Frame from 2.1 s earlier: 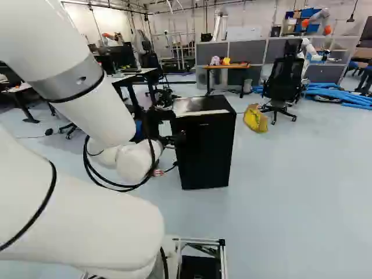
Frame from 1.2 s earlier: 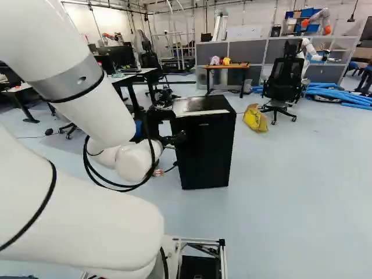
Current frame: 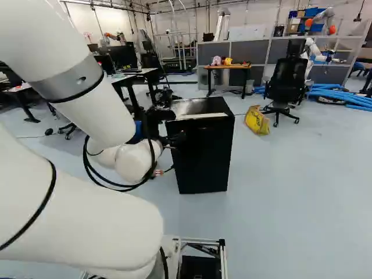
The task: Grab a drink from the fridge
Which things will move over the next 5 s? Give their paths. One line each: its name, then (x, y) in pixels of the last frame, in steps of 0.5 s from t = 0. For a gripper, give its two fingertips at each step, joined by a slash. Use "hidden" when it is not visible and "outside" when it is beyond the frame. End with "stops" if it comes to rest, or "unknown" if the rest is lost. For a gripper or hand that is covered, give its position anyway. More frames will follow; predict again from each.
black gripper with orange fingertips: (185, 133)/(167, 124) (185, 133)/(167, 124) (185, 133)/(167, 124) (185, 133)/(167, 124) (183, 131)/(164, 123) (179, 128)/(161, 122) (176, 126)/(157, 120) (173, 124)/(154, 119) (173, 123)/(153, 119) (175, 125)/(154, 121) (179, 126)/(159, 123)

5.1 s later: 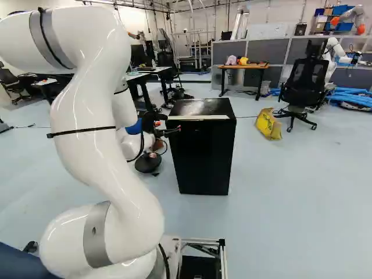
black gripper with orange fingertips: (180, 127)/(160, 123) (180, 126)/(160, 123) (179, 126)/(160, 122) (178, 128)/(160, 121) (177, 130)/(163, 121) (178, 131)/(164, 121) (179, 132)/(166, 121) (180, 134)/(167, 122) (180, 136)/(169, 123) (179, 138)/(169, 125) (178, 139)/(168, 127)

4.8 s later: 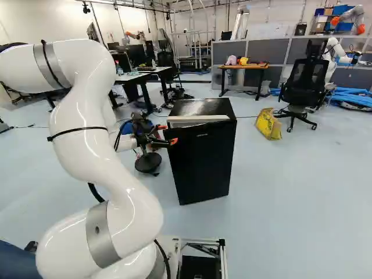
black mini fridge door: (201, 162) (201, 162) (201, 162) (201, 163) (201, 165) (202, 167) (204, 170) (207, 173) (210, 176) (214, 179) (219, 181)
black gripper with orange fingertips: (177, 139)/(167, 127) (178, 140)/(169, 127) (180, 144)/(170, 129) (180, 148)/(170, 131) (181, 153)/(172, 135) (181, 159)/(175, 139) (182, 165)/(178, 143) (183, 173)/(185, 148) (184, 181)/(192, 154) (184, 184)/(199, 158) (190, 181)/(211, 157)

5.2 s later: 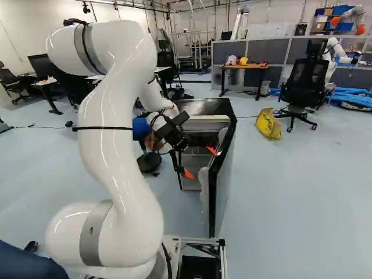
black mini fridge door: (221, 182) (227, 184) (237, 184) (250, 183) (257, 182) stops
black gripper with orange fingertips: (194, 178)/(216, 155) (205, 174)/(228, 155) (216, 170)/(241, 152) (228, 167)/(254, 150) (235, 166)/(259, 148) (236, 163)/(253, 144) (236, 158)/(244, 138) (235, 154)/(235, 132) (233, 149)/(225, 128) (229, 147)/(216, 128) (225, 145)/(207, 130)

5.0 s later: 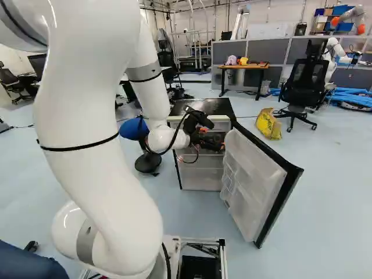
black gripper with orange fingertips: (225, 145)/(207, 130) (218, 143)/(199, 132) (213, 142)/(192, 135) (210, 147)/(190, 139) (206, 152)/(187, 143) (208, 154)/(188, 145) (209, 154)/(190, 145) (211, 153)/(192, 145) (212, 154)/(194, 146) (213, 156)/(195, 148) (214, 156)/(196, 149)

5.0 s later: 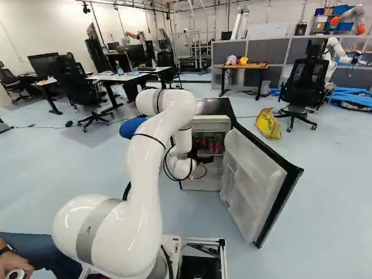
black gripper with orange fingertips: (214, 156)/(196, 149) (214, 157)/(196, 149) (214, 155)/(197, 148) (214, 152)/(198, 146) (216, 151)/(199, 145) (217, 150)/(201, 145) (218, 149)/(202, 145) (218, 148)/(203, 145) (216, 148)/(206, 145) stops

